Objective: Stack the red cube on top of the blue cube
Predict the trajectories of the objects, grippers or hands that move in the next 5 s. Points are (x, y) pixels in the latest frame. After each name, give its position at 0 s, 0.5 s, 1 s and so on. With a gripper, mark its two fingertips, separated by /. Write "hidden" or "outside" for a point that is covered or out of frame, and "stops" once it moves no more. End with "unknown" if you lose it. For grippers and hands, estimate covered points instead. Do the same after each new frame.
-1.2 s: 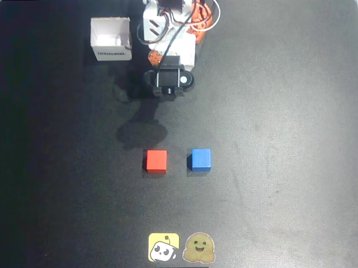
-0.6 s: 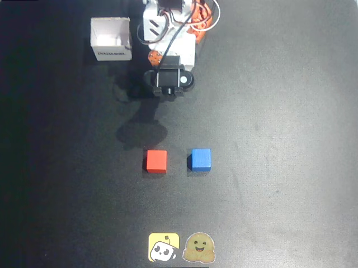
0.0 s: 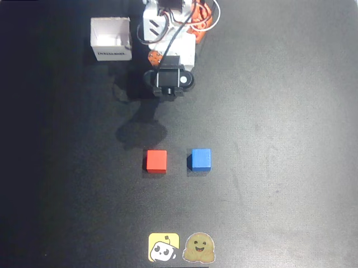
red cube: (157, 161) (157, 161) (157, 161) (157, 161) (157, 161) (157, 161) (157, 161) (157, 161) (157, 159) (170, 153) (195, 152)
orange and white gripper: (168, 94)/(173, 94) (169, 94)/(173, 94) (168, 93)/(173, 93) (165, 95)/(171, 95) (155, 124)/(169, 125) (146, 149)/(166, 152) (148, 156)/(172, 158) (147, 164)/(171, 165) (148, 162)/(167, 163) (161, 156)/(181, 156) (186, 156)/(206, 154)

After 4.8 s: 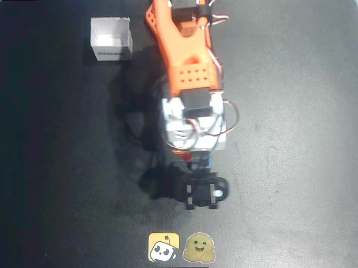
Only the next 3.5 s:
red cube: (195, 151) (196, 154) (197, 156) (199, 157) (200, 158) hidden (200, 158) (200, 158)
orange and white gripper: (186, 155)/(206, 154) (187, 158)/(207, 156) (188, 160)/(208, 158) (189, 161)/(209, 159) (181, 164)/(214, 157) (191, 140)/(209, 138) (184, 122)/(191, 122) (180, 108)/(184, 108)

